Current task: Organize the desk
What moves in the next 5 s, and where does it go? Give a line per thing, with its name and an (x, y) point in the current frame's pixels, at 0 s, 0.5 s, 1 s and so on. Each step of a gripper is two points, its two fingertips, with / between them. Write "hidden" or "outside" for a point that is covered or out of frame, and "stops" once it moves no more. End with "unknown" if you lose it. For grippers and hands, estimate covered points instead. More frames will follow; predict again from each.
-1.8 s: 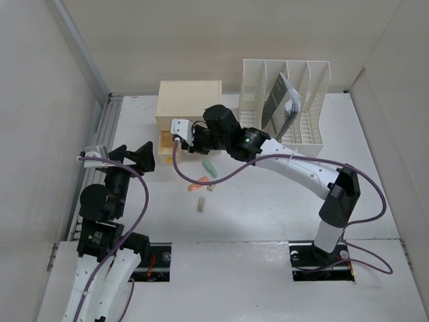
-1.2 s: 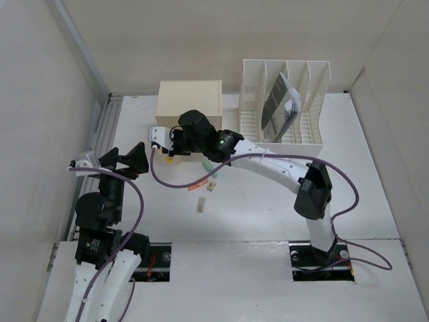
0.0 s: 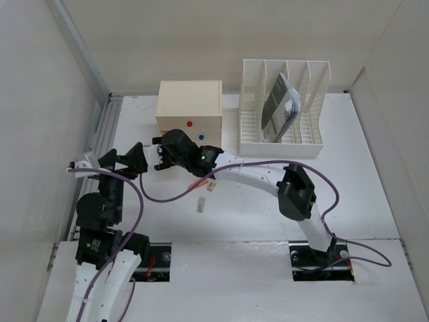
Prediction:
robot's left gripper: (115, 148)/(139, 142) (114, 146)/(139, 140) (111, 146)/(135, 140) (107, 152)/(131, 145) stops
robot's right gripper: (168, 151)/(167, 137) (164, 150)/(164, 135) (157, 158)/(157, 158) (150, 149)/(150, 149) (150, 154)/(150, 154) (155, 149)/(155, 149) (157, 145)/(157, 145) (160, 153)/(160, 152) (158, 155)/(158, 155) (170, 153)/(170, 153) (176, 140)/(176, 140)

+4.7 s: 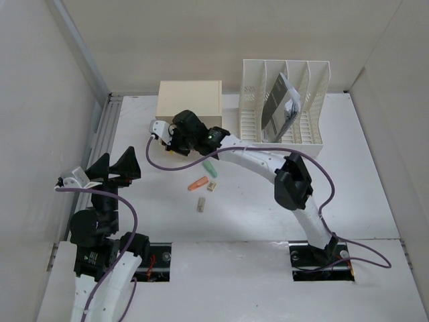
yellow-knob drawer: (170, 141) hidden hidden (172, 130) stops
robot's left gripper: (107, 152)/(131, 146) (107, 152)/(131, 146) (106, 152)/(130, 146) (117, 152)/(137, 145) (170, 154)/(176, 149) (192, 146)/(199, 141) (196, 140)/(201, 135) (198, 139)/(203, 134) (199, 138)/(202, 135) (200, 137)/(202, 134) (199, 149)/(201, 146)
robot's right gripper: (173, 146)/(173, 146) (178, 138)/(178, 138) (180, 139)/(180, 139) (192, 147)/(198, 128) (239, 106)/(240, 105) (242, 113)/(243, 111) (246, 112)/(247, 111) stops

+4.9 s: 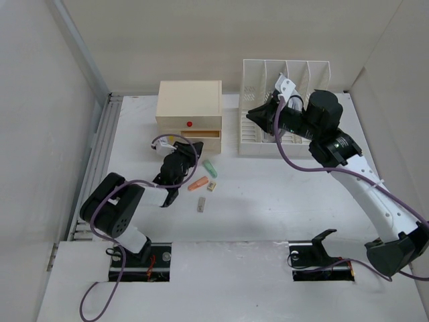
robot's left gripper: (199, 145)/(201, 143) (201, 155)/(203, 153) (197, 160)/(206, 152) (187, 146)/(200, 143) (132, 147)/(153, 142) (133, 149)/(155, 145) (132, 149)/(154, 146) stops
robot's right gripper: (246, 114)/(247, 112) (246, 114)/(247, 112) (245, 116)/(246, 114) (236, 135)/(245, 113) (221, 172)/(227, 154) (213, 175)/(223, 165) (209, 172)/(219, 164) (206, 173)/(216, 165) stops

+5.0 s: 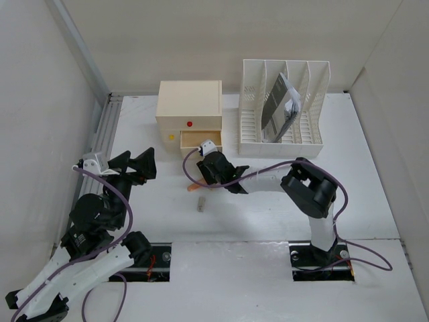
robot's right gripper: (207, 173)/(216, 167) (205, 173)/(214, 168) (206, 173)/(212, 169) (208, 172)/(214, 168) (207, 172)/(214, 169) (208, 171)/(212, 169) (208, 171)/(212, 169) (212, 178)/(216, 175) (213, 174)/(217, 171) (203, 178)/(205, 175) (192, 173)/(194, 169)

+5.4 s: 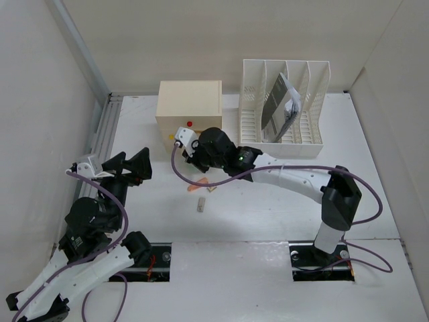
green highlighter: (191, 163) (179, 185) (175, 185) (175, 184) (175, 184) (175, 184) hidden hidden (178, 190) hidden hidden
robot's left gripper: (124, 151)/(146, 147) (124, 151)/(146, 147) (124, 151)/(146, 147) (120, 153)/(142, 148) (120, 153)/(142, 148) (121, 152)/(142, 148) (121, 152)/(142, 148) (121, 153)/(142, 149) (121, 153)/(142, 149) (120, 153)/(141, 149) (115, 154)/(136, 150)
robot's right gripper: (188, 160)/(188, 160) (188, 153)/(188, 153) (187, 183)/(188, 175) (180, 185)/(175, 176) (179, 190)/(173, 181) (177, 190)/(171, 181) (178, 190)/(171, 180) (184, 197)/(178, 188) (185, 197)/(182, 193) (183, 197)/(181, 192) (179, 154)/(179, 148)

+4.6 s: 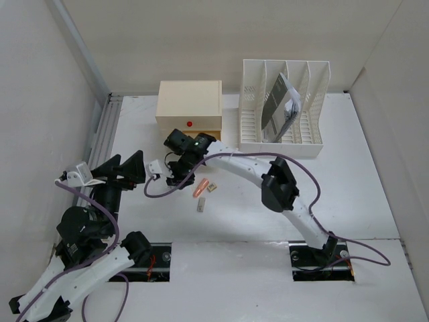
orange highlighter: (200, 188) (200, 188) (200, 188) (200, 188) (200, 188) (200, 188) (200, 188) (197, 184) (189, 174) hidden hidden
robot's right gripper: (180, 189)/(178, 184) (185, 148)/(186, 142) (202, 138)/(203, 133) (204, 144)/(206, 134) (199, 181)/(196, 175) (202, 188)/(197, 181) (204, 191)/(199, 183) (204, 189)/(202, 186) (199, 185)/(197, 180) (189, 138)/(189, 132) (200, 136)/(201, 129)

